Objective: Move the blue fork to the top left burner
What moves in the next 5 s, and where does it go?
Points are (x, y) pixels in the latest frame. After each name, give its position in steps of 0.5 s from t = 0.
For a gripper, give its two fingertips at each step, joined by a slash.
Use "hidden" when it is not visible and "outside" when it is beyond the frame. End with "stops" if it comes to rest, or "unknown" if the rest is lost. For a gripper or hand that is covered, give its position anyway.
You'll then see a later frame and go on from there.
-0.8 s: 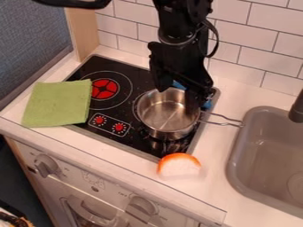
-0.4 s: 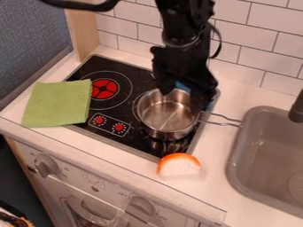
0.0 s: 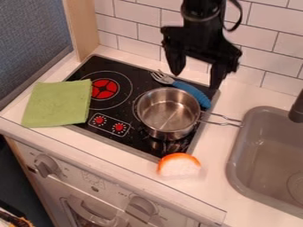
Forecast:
blue-handled fork: (186, 89) (186, 89) (186, 89) (186, 89) (186, 89) (186, 90) (184, 89) (181, 87) (178, 86) (157, 70) (135, 55)
steel saucepan: (170, 114) (170, 114) (170, 114) (170, 114) (170, 114) (172, 120) (172, 123) stops
black robot gripper: (176, 75)/(214, 90) (170, 71)/(205, 73) (163, 67)/(196, 57) (164, 74)/(194, 64) (167, 83)/(196, 77) (170, 94)/(199, 90) (171, 95)/(196, 92) (172, 94)/(192, 90) (173, 92)/(187, 89) (152, 78)/(166, 74) (131, 64)/(144, 59)

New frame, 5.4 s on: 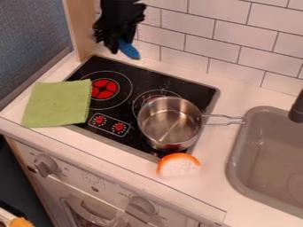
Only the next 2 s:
blue-handled fork: (118, 42) (113, 59) (112, 69) stops
black robot gripper: (114, 53)/(126, 47) (109, 68)/(122, 62) (108, 78)/(122, 72) (108, 79)/(125, 71) (107, 79)/(128, 71)

